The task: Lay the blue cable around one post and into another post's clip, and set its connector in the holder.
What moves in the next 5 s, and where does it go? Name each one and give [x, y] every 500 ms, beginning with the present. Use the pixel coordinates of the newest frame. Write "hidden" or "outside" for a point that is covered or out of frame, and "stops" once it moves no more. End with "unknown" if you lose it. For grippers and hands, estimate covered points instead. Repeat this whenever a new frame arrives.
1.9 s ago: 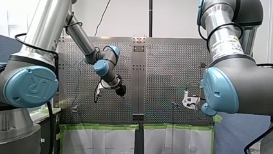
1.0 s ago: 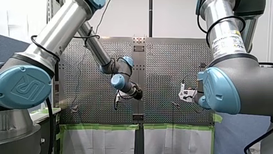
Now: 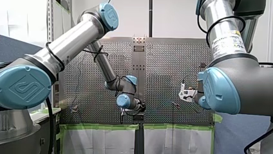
robot's left gripper: [145, 107] [144, 116] [146, 120] [144, 122] [145, 113] [149, 107] [144, 109] [144, 106] [141, 108] [144, 111] [148, 112]

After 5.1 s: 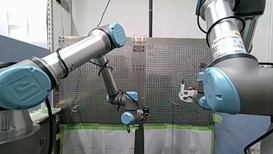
robot's left gripper: [148, 111] [146, 115] [146, 114] [147, 114] [150, 113] [156, 116] [157, 112] [157, 111] [159, 108] stops
robot's right gripper: [191, 92] [191, 92] [191, 92] [191, 92] [196, 94] [202, 101] [205, 106] [206, 108] [207, 111] [207, 105] [207, 105]

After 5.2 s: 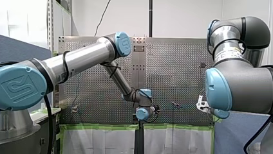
robot's left gripper: [158, 108] [156, 113] [154, 110] [154, 107] [153, 105] [157, 106] [163, 111] [173, 111] [175, 107] stops

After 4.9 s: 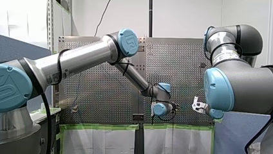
robot's left gripper: [174, 108] [173, 108] [173, 108] [172, 108] [172, 108] [171, 108] [171, 109] [171, 109] [168, 111] [160, 114] [159, 115]
robot's right gripper: [201, 106] [201, 106] [199, 106] [198, 106] [198, 106] [198, 106] [198, 106] [198, 106] [198, 106] [199, 110] [198, 111]

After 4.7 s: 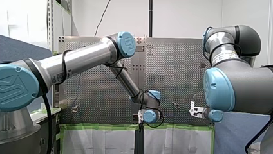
robot's right gripper: [199, 111] [198, 109] [197, 106] [195, 105] stops

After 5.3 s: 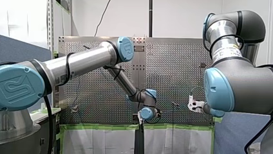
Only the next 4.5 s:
blue cable with connector: [116, 90] [116, 90] [116, 90] [117, 89] [118, 88] [119, 86] [119, 84] stops
robot's left gripper: [158, 113] [159, 113] [159, 113] [161, 112] [164, 111] [164, 111] [165, 109] stops
robot's right gripper: [195, 104] [195, 104] [196, 104] [196, 101] [198, 101] [200, 103] [200, 105] [199, 104] [200, 104] [200, 108]

